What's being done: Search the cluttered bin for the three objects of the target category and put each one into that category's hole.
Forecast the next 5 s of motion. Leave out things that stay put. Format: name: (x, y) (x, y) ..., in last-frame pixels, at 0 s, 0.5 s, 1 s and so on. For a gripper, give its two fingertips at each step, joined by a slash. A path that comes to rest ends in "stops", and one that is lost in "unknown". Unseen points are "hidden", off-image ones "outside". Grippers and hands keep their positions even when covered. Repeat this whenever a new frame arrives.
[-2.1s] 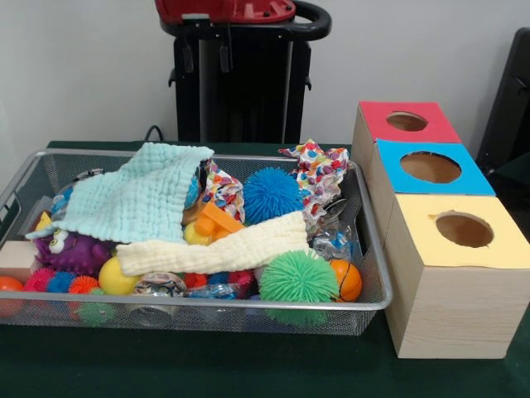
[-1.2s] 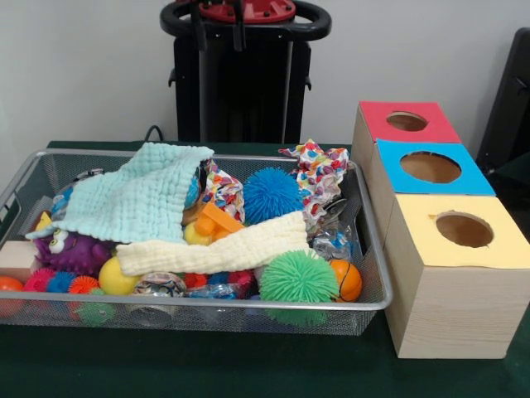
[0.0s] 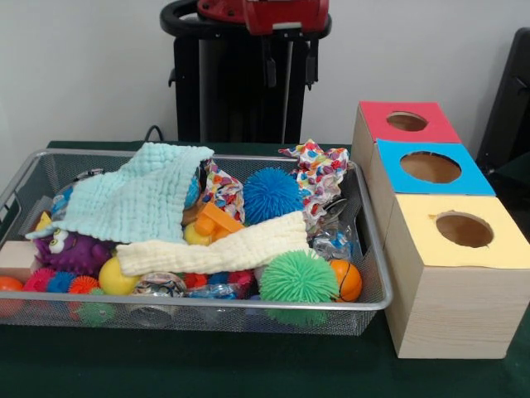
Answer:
light blue cloth: (132, 195) (132, 195) (132, 195) (132, 195) (132, 195) (132, 195) (132, 195) (128, 194) (122, 199) (115, 208) (116, 212)
purple pufferfish toy: (74, 252) (74, 252) (74, 252) (74, 252) (74, 252) (74, 252) (74, 252) (74, 252) (72, 257) (66, 262) (66, 263)
gripper: (305, 82)/(274, 84) (318, 109)/(285, 111) (315, 135)/(280, 137) (307, 149)/(271, 152) (265, 160)/(231, 162) (197, 173)/(166, 173) (137, 184)/(110, 182) (110, 191)/(85, 189) (97, 253)/(73, 251) (92, 276)/(70, 276) (84, 282)/(84, 282)

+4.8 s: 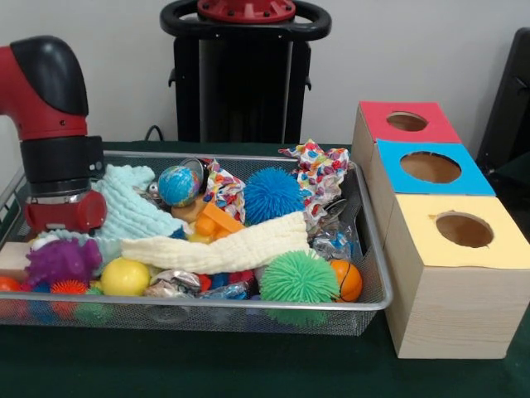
light blue cloth: (114, 211) (118, 213) (121, 210) (138, 200) (157, 185) (190, 164) (234, 142) (282, 136) (298, 133) (291, 149) (287, 192)
globe ball: (179, 186) (179, 186) (179, 186) (179, 186) hidden (189, 195) (190, 195) (189, 192) (180, 186) stops
purple pufferfish toy: (64, 263) (69, 264) (82, 262) stops
gripper: (81, 281)/(77, 281) (95, 280)/(95, 280) (135, 260)/(135, 260) (149, 225)/(149, 225) (160, 195)/(160, 195) (198, 148)/(198, 148) (238, 102)/(238, 102) (289, 88)/(289, 88) (307, 85)/(307, 85) (302, 88)/(281, 82) (302, 91)/(272, 81)

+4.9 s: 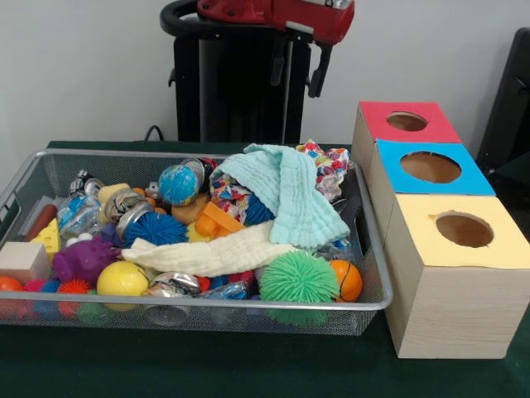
globe ball: (179, 185) (179, 185) (179, 185) (179, 185) (179, 185) (176, 183) (170, 182) (168, 184) (170, 184) (171, 182) (162, 184)
gripper: (302, 91)/(272, 82) (289, 93)/(259, 83) (223, 111)/(198, 99) (206, 131)/(182, 120) (180, 165)/(156, 155) (172, 189)/(150, 181) (167, 192)/(145, 184) (161, 199)/(140, 194) (157, 205)/(151, 204) (152, 199)/(152, 199) (151, 181)/(151, 181)

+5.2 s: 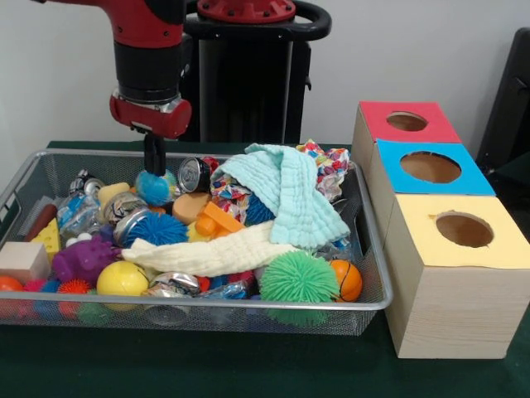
gripper: (152, 170)/(152, 170) (148, 178)/(148, 178) (145, 181)/(145, 181) (171, 157)/(171, 157) (194, 150)/(194, 150) (216, 165)/(197, 162) (220, 180)/(190, 175) (187, 206)/(158, 198) (149, 203)/(122, 192) (93, 199)/(69, 186) (56, 221)/(35, 206)

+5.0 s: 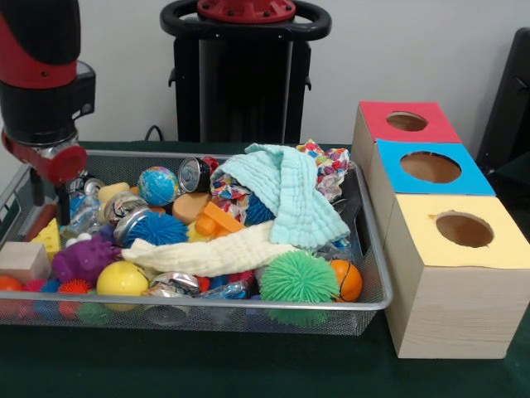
purple pufferfish toy: (85, 260) (85, 260) (89, 260) (98, 260) (101, 262) (100, 263) (103, 259) (95, 258) stops
gripper: (63, 214)/(42, 200) (50, 236)/(32, 222) (62, 252)/(44, 239) (82, 259)/(62, 246) (95, 268)/(75, 256) (87, 274)/(72, 265) (86, 263)/(86, 263) (81, 202)/(81, 202) (72, 157)/(72, 157) (90, 154)/(67, 143) (104, 160)/(79, 148)

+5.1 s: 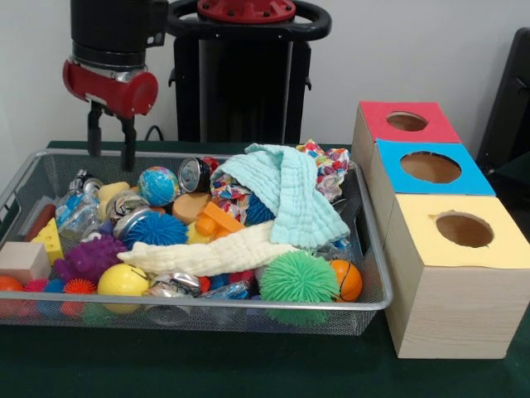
cream cloth: (221, 252) (221, 252) (221, 252) (224, 258) (226, 263) (227, 258) (226, 253) stops
orange toy block: (218, 222) (218, 222) (218, 222) (223, 236) (228, 250) (227, 236) (223, 221) (219, 216) stops
gripper: (120, 166)/(94, 155) (186, 184)/(160, 175) (252, 212)/(224, 205) (271, 256)/(245, 251) (270, 259)/(246, 254) (269, 256)/(246, 251) (239, 196)/(224, 192) (173, 158)/(173, 158) (170, 169)/(170, 169) (193, 176)/(171, 167) (227, 182)/(202, 174)

